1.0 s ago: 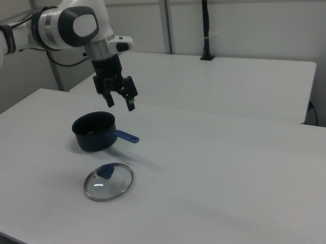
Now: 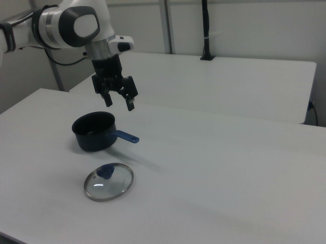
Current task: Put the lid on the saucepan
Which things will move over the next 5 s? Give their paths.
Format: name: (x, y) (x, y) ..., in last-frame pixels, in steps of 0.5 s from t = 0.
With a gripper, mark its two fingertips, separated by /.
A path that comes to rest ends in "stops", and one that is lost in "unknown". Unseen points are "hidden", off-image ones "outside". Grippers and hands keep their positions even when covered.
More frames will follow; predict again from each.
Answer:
glass lid with blue knob: (108, 181) (108, 181) (108, 181) (109, 180) (108, 175) (102, 154) (96, 133) (92, 121) stops
black two-finger gripper: (110, 106)/(131, 110) (99, 142)/(122, 145) (94, 167)/(117, 171) (97, 171)/(116, 175) (100, 167)/(114, 169) (94, 146)/(107, 147) (88, 124)/(100, 125) (85, 113)/(96, 112) stops

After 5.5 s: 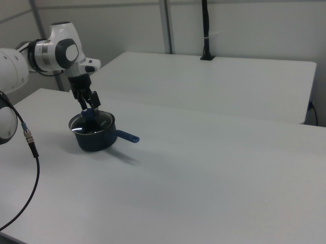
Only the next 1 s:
black two-finger gripper: (85, 110)/(96, 112) (78, 88)/(95, 93) (89, 101)/(111, 105)

